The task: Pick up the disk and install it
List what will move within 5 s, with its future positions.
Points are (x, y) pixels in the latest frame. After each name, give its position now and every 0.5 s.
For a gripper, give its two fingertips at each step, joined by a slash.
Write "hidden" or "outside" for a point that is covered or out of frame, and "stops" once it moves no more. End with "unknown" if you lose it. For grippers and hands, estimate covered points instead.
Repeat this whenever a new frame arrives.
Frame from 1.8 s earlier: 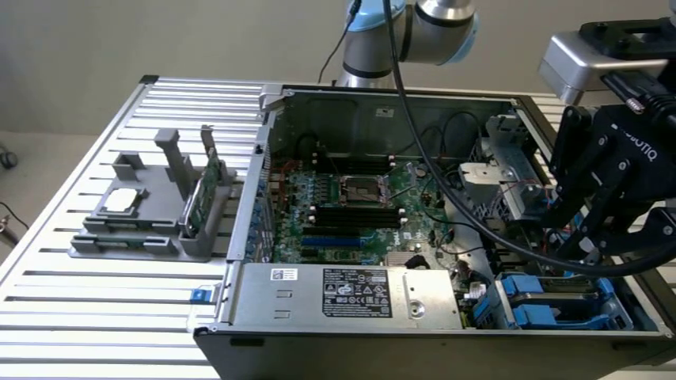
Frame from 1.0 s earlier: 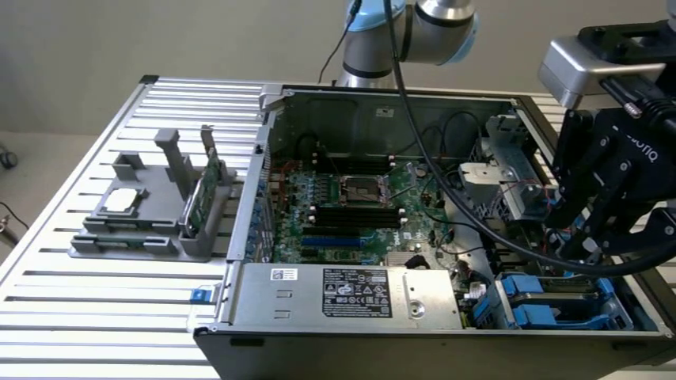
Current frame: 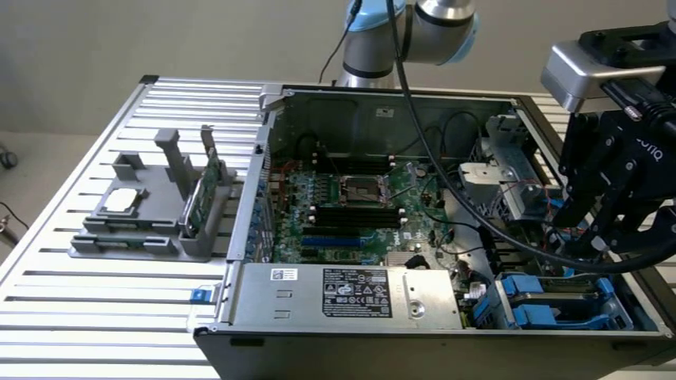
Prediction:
gripper: (570, 235)/(588, 265) (576, 235)/(594, 264) (582, 235)/(600, 264) stops

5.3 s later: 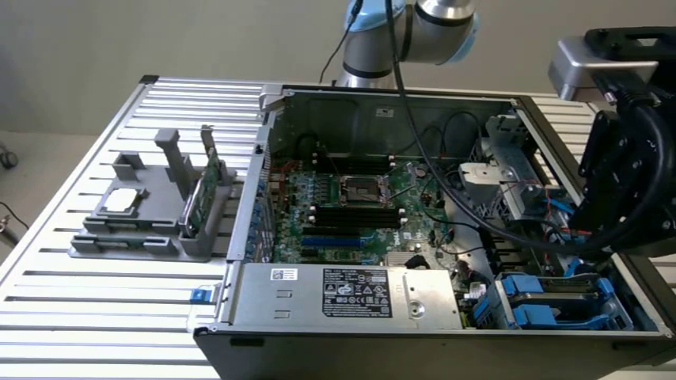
gripper: (585, 238)/(596, 267) (586, 240)/(594, 268) (587, 242)/(591, 269) (588, 248)/(588, 266) (587, 252)/(586, 265) (586, 254)/(583, 266) (585, 256)/(580, 267) (584, 258)/(578, 268) (583, 260)/(575, 268) (581, 262)/(572, 269) (579, 263)/(569, 270)

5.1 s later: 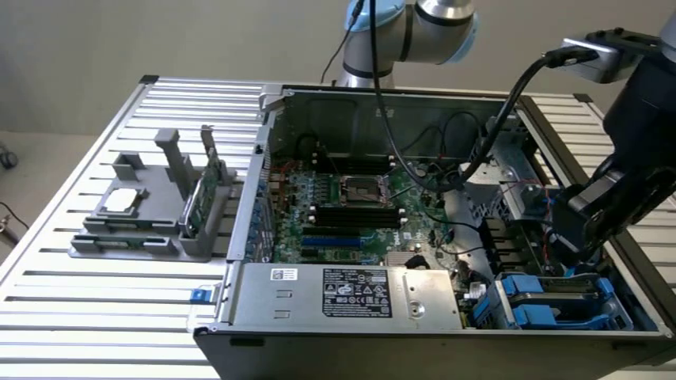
gripper: (579, 264)/(568, 270) (577, 265)/(565, 270) (575, 267)/(562, 270) (575, 268)/(561, 270) (583, 268)/(569, 270) (595, 269)/(581, 271) (607, 269)/(593, 271) (618, 269)/(604, 271) (625, 269)/(611, 271) stops

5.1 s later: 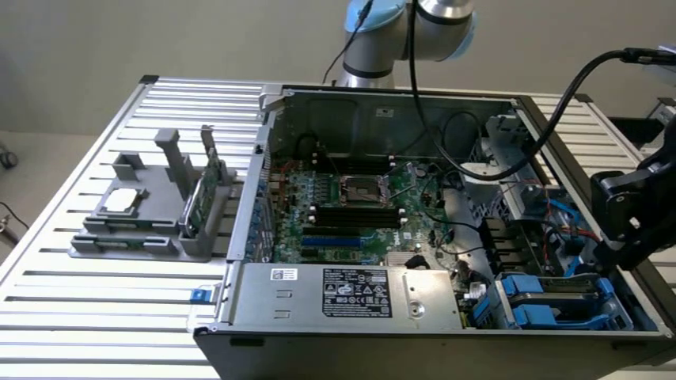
gripper: (624, 270)/(608, 270) (621, 271)/(605, 269) (619, 273)/(602, 270) (616, 274)/(599, 270) (613, 275)/(596, 270) (610, 276)/(593, 270) (608, 277)/(591, 270) (607, 277)/(590, 269) (609, 278)/(593, 270) stops

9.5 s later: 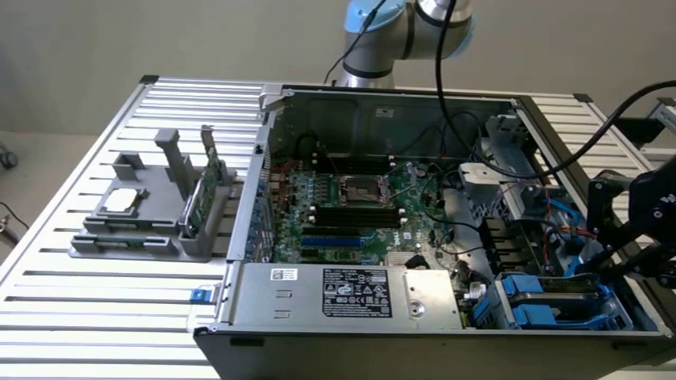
gripper: (608, 284)/(594, 273) (607, 284)/(593, 272) (606, 284)/(593, 272) (604, 282)/(594, 273) (602, 280)/(596, 274) (605, 277)/(599, 272) (608, 275)/(601, 269) (605, 275)/(598, 270) (599, 275)/(592, 270) stops

